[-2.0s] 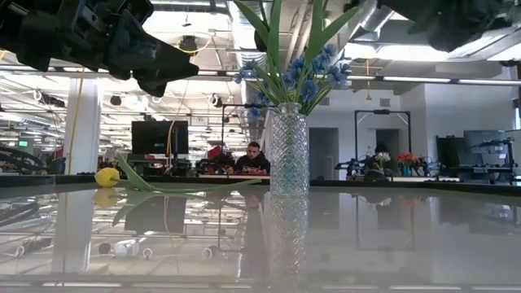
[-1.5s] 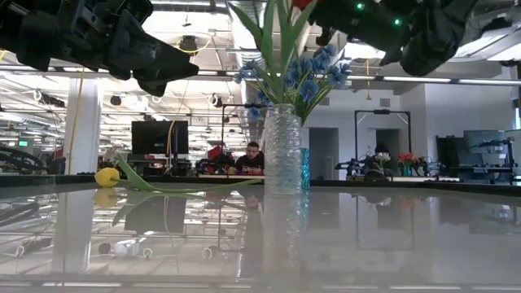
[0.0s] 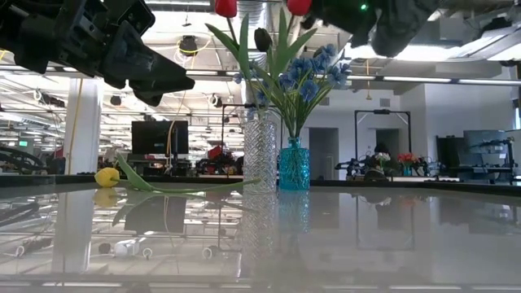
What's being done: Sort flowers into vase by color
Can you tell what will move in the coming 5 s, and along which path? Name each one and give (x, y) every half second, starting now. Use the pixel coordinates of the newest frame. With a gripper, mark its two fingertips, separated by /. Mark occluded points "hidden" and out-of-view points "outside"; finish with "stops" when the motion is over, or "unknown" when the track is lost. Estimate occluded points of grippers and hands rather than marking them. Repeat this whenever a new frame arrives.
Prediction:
yellow tulip: (260, 20) (258, 33) (256, 37) (250, 45) (248, 49) (248, 49) (244, 58) (241, 65) stops
red tulip: (282, 58) (283, 59) (286, 61) (283, 62) (283, 61) (283, 59) (284, 53) (289, 48) (288, 55) (286, 59) (285, 60)
robot's left gripper: (192, 83)/(184, 74) (191, 87)/(182, 79) (190, 88)/(182, 80) (190, 88)/(182, 80) (190, 88)/(182, 80) (190, 88)/(182, 80) (188, 93)/(180, 85) (188, 93)/(181, 85) (188, 94)/(180, 86) (165, 158)/(162, 157) (161, 172)/(154, 174)
robot's right gripper: outside outside (254, 7)/(254, 7) (245, 30)/(245, 30) (245, 30)/(245, 30) (243, 28)/(246, 32) (246, 16)/(248, 20) outside outside outside outside

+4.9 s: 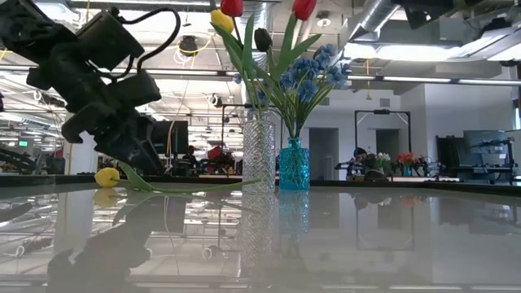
yellow tulip: (151, 181) (151, 181) (118, 181) (135, 174) (167, 177) (204, 188) (214, 187) (224, 186) (276, 139) (398, 11) (313, 4)
robot's left gripper: (162, 169)/(156, 171) (160, 196)/(152, 201) (132, 204)/(131, 205) (195, 135)/(195, 135) (239, 190)/(239, 190) (272, 209)/(272, 209) (272, 209)/(272, 209) (277, 161)/(277, 161) (237, 58)/(237, 58) (218, 55)/(216, 44) outside
robot's right gripper: outside outside/(384, 4) outside (401, 62)/(390, 65) (387, 75)/(375, 77) (366, 179)/(348, 173) (373, 209)/(357, 199) (399, 212)/(396, 211) (416, 169)/(414, 169) outside (320, 6)/(319, 7)

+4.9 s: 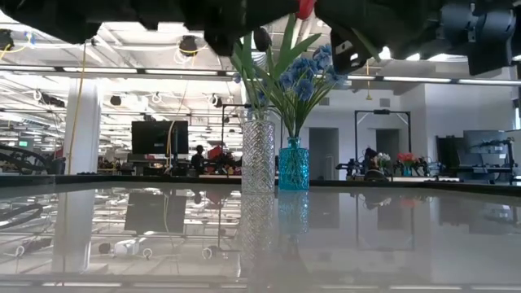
yellow tulip: (313, 4) (313, 6) (312, 6) (310, 4) (303, 9) (314, 3) (303, 3) (284, 6) (265, 8) (260, 13) (258, 20)
robot's left gripper: (296, 5)/outside outside outside outside outside outside outside outside outside outside outside
robot's right gripper: (321, 7)/(320, 8) (310, 8)/(309, 9) (305, 15)/(304, 17) (304, 4)/(303, 5) (292, 19)/(292, 22) outside outside (307, 51)/(299, 68) (339, 88)/(332, 96) (350, 104)/(342, 111) (350, 103)/(342, 111)

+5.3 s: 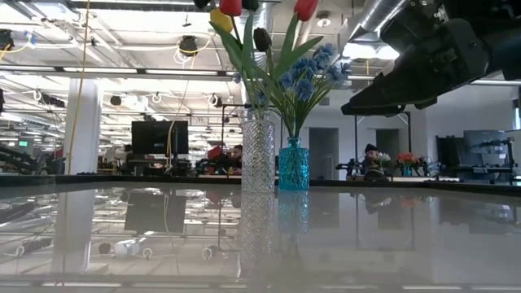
clear textured glass vase: (258, 153) (258, 153) (259, 153) (264, 153) (276, 153) (288, 154) stops
yellow tulip: (257, 24) (256, 34) (256, 40) (259, 44) (265, 49) (271, 54) (266, 52) (260, 50) (262, 52) stops
yellow tulip: (240, 65) (241, 65) (243, 66) (249, 69) (258, 73) (267, 77) (261, 74) (256, 71) stops
red tulip: (245, 59) (246, 59) (246, 60) (248, 63) (256, 68) (264, 72) (261, 66) (258, 60) (261, 59) stops
red tulip: (287, 62) (287, 62) (287, 62) (288, 61) (293, 60) (298, 59) (282, 57) (265, 55) (273, 54) stops
robot's left gripper: (257, 6)/(257, 6) (260, 19)/(260, 19) (259, 38)/(259, 38) (261, 48)/(261, 48) (272, 73)/(272, 73) (276, 62)/(277, 61) (277, 59)/(281, 55) (273, 16)/(277, 11) (278, 28)/(282, 23) stops
robot's right gripper: (350, 103)/(342, 111) (350, 103)/(342, 111) (350, 103)/(342, 111) (350, 103)/(342, 111) (349, 101)/(341, 109) (349, 101)/(341, 109) (349, 101)/(341, 109) (348, 98)/(340, 106) (344, 92)/(337, 101) (316, 90)/(318, 97) (302, 132)/(309, 132)

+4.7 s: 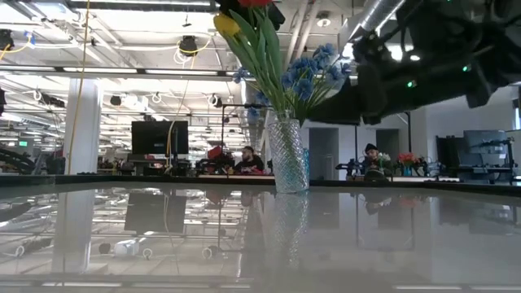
yellow tulip: (264, 55) (264, 55) (264, 55) (265, 55) (264, 55) (260, 56) (258, 60) (258, 62) stops
red tulip: (273, 55) (274, 55) (276, 55) (277, 55) (282, 55) (295, 52) stops
robot's left gripper: (280, 26)/(284, 21) (280, 26)/(284, 21) (280, 26)/(284, 21) (280, 26)/(284, 21) (281, 25)/(285, 20) (281, 24)/(285, 19) (283, 15)/(289, 7) (275, 13)/(280, 4) (287, 8)/(292, 2) (293, 6)/(293, 5) outside
robot's right gripper: (305, 113)/(310, 116) (300, 134)/(306, 135) (307, 153)/(313, 152) (315, 163)/(316, 163) (307, 189)/(307, 189) (286, 190)/(287, 190) (300, 188)/(300, 188) (308, 164)/(309, 164) (306, 157)/(307, 158) (308, 163)/(309, 164) (308, 161)/(309, 162)

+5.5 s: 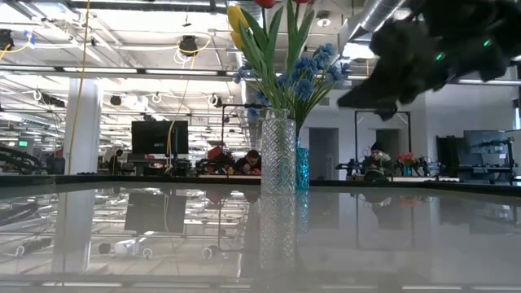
robot's left gripper: outside (160, 39)/(160, 39) (142, 66)/(142, 66) (139, 49)/(139, 49) (140, 52)/(140, 52) (135, 95)/(135, 95) stops
robot's right gripper: (335, 108)/(335, 110) (381, 69)/(380, 71) (418, 95)/(417, 96) (428, 75)/(428, 76) (414, 78)/(414, 78) (414, 78)/(411, 82) stops

